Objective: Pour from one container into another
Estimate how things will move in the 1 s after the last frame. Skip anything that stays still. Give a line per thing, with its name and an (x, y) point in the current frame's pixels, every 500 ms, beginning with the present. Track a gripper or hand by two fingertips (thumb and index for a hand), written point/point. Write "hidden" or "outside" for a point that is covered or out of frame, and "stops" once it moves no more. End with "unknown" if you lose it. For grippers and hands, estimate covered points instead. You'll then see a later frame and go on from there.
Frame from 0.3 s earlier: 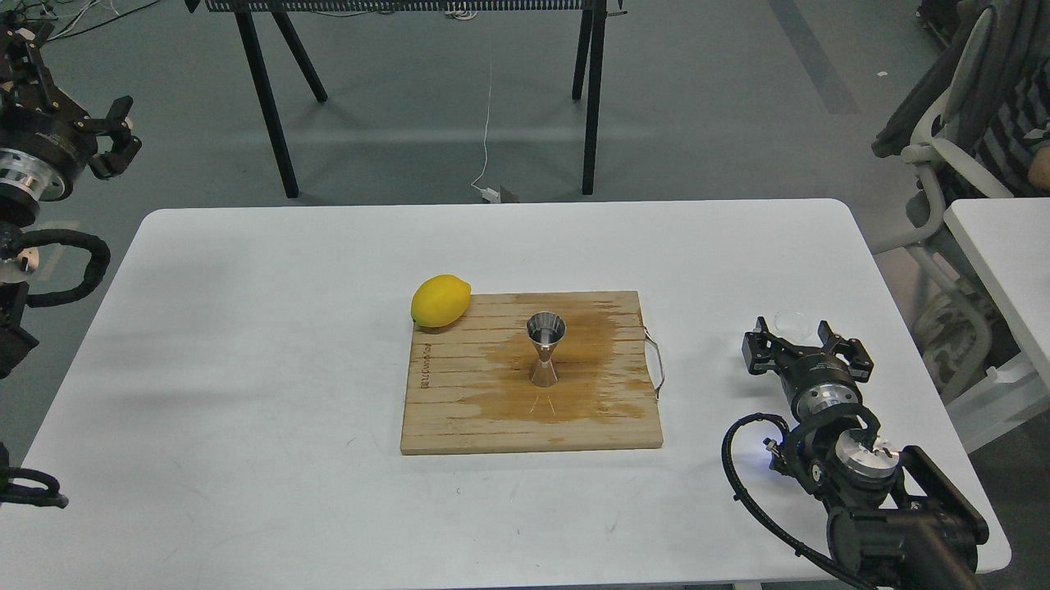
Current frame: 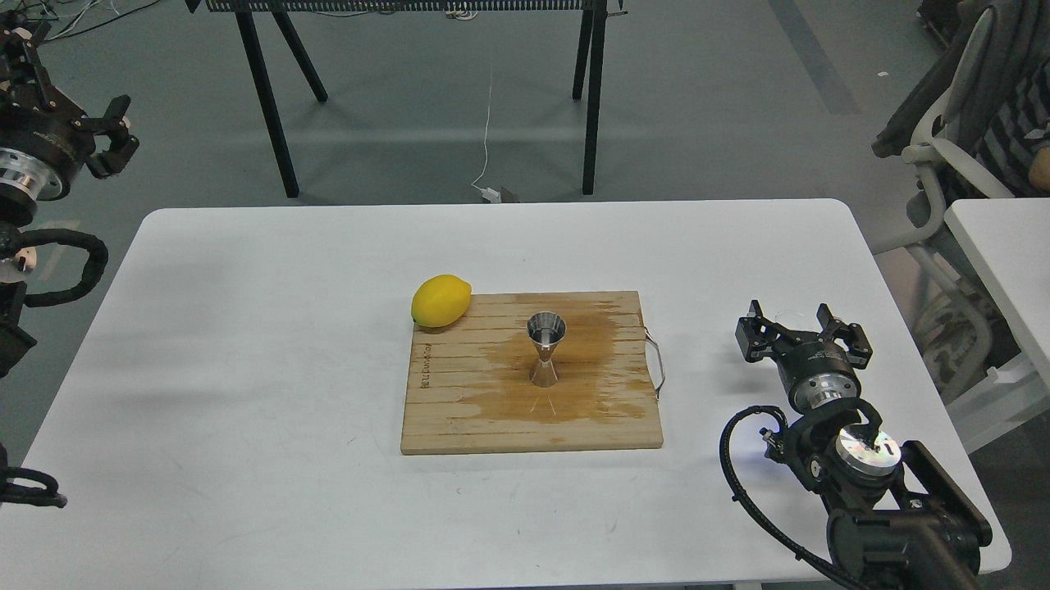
left black robot hand: (126, 98)/(44, 25) (125, 98)/(44, 23) (128, 149)/(57, 79)
right black robot hand: (755, 302)/(824, 305) (763, 224)/(841, 201) (773, 197)/(845, 147)
robot's left gripper: (48, 30)/(119, 96) (48, 16)/(120, 84) (74, 121)/(132, 180)
robot's right gripper: (822, 310)/(759, 305) (841, 203)/(768, 217) (874, 150)/(807, 198)

